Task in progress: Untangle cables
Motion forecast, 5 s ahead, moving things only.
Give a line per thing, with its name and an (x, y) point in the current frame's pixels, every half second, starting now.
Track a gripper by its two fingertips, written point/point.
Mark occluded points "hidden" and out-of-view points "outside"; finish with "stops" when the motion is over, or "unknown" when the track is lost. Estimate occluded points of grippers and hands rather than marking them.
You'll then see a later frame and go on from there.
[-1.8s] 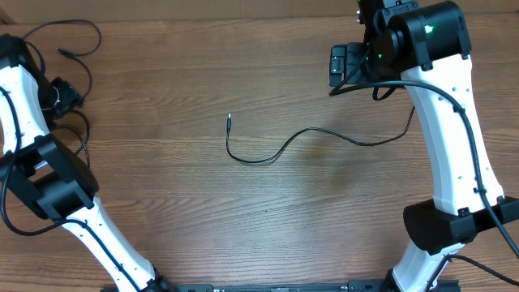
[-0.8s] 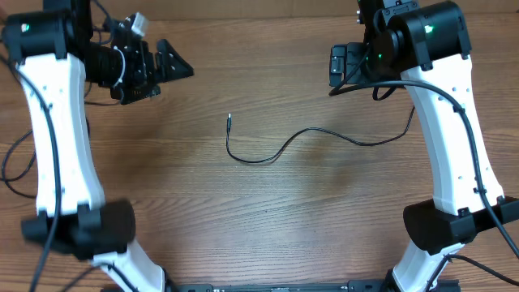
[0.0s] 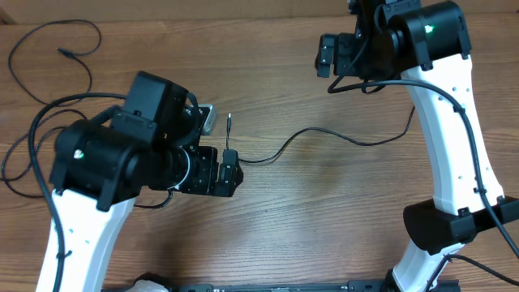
black USB cable: (349, 138) (349, 138) (349, 138) (327, 143) (272, 156) (228, 165) (227, 154) (226, 151) (225, 158) (222, 159) (223, 153)
robot's left gripper: (193, 176)/(241, 178) (177, 178)/(224, 169) (164, 178)/(211, 164) (164, 178)/(211, 164) (165, 156)/(208, 136) (180, 137)/(201, 104) (173, 142)/(196, 109) (190, 130)/(204, 92) (214, 135)/(228, 95) (212, 128)/(222, 101) (221, 136)/(232, 101)
robot's right gripper: (319, 64)/(366, 68) (286, 102)/(324, 111) (267, 147)/(294, 160) (273, 152)/(279, 155) (253, 137)/(253, 137) (205, 162)/(205, 162) (199, 127)/(199, 127) (216, 127)/(216, 127) (211, 115)/(211, 115) (218, 115)/(218, 115) (222, 99)/(222, 99)

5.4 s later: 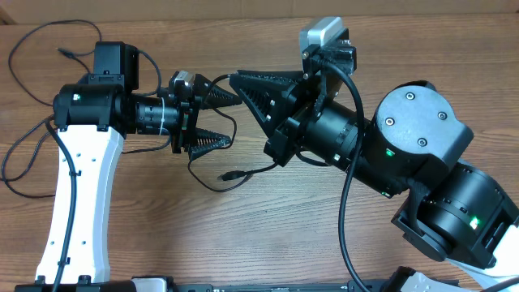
black USB cable: (227, 138) (229, 142) (238, 150) (220, 170) (194, 195) (171, 199) (134, 159) (111, 156) (103, 165) (75, 180) (60, 201)
robot's left gripper: (230, 137)/(240, 100) (232, 134)/(239, 103) (227, 122)/(227, 122) (200, 144)/(200, 144) (162, 177)/(162, 177) (136, 169)/(136, 168) (92, 117)/(92, 117) (69, 124)/(69, 124) (65, 140)/(65, 140) (8, 189)/(8, 189) outside
robot's right gripper: (236, 78)/(236, 78) (216, 89)/(216, 89) (229, 105)/(229, 105) (297, 142)/(311, 139) (292, 144)/(346, 141) (360, 102)/(412, 120) (367, 99)/(419, 119) stops

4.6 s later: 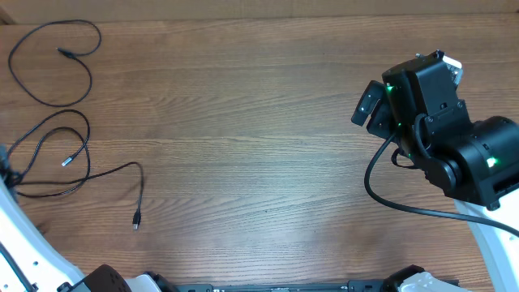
black USB cable: (68, 183) (58, 206) (76, 208) (95, 205) (104, 207) (103, 211) stops
robot's left gripper: outside outside (26, 209)/(26, 209) (70, 202)/(70, 202) (101, 205)/(101, 204) (100, 213)/(111, 198) (110, 186)/(126, 164) (81, 191)/(96, 162) (71, 248)/(73, 213) (37, 244)/(34, 203) (2, 260)/(6, 218)

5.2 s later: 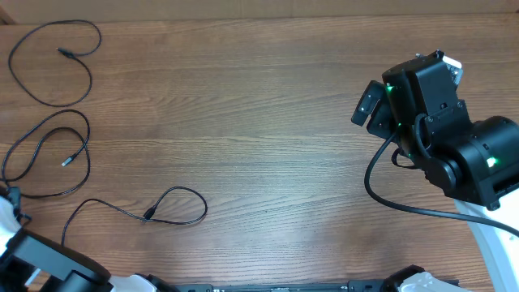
black USB cable: (102, 214) (102, 214) (102, 214) (100, 225) (100, 231) stops
robot's left gripper: (5, 255)/(3, 214) outside (8, 263)/(0, 241) (7, 254)/(5, 248) (12, 237)/(12, 237) (34, 217)/(34, 216) (13, 218)/(22, 196) (90, 166)/(98, 141) (143, 153)/(160, 134) (158, 198)/(189, 167) (179, 222)/(195, 194)

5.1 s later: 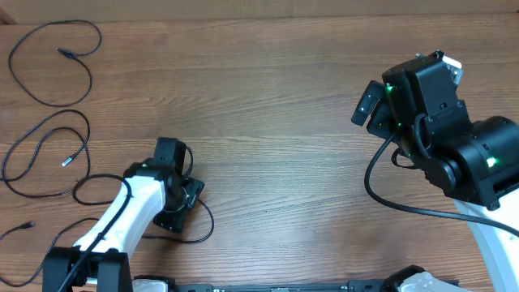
black USB cable: (104, 230) (104, 230) (100, 229) (91, 226) (86, 223) stops
robot's left gripper: (181, 225)/(194, 196) (182, 210)/(191, 187) (178, 202)/(181, 193) (169, 194)/(169, 194) (154, 187)/(154, 186) (146, 180)/(146, 180) (134, 184)/(133, 173) (120, 183)/(134, 149) (137, 208)/(174, 179) (140, 257)/(180, 228) (156, 205)/(201, 207)

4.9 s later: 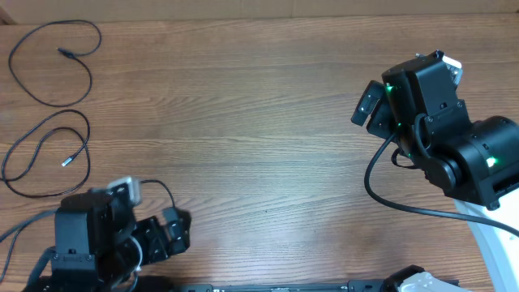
robot's left gripper: (145, 230)/(189, 216) (178, 197)/(219, 227) (176, 171)/(219, 198) (154, 159)/(202, 175) (147, 160)/(194, 168) (148, 169)/(191, 174) stops

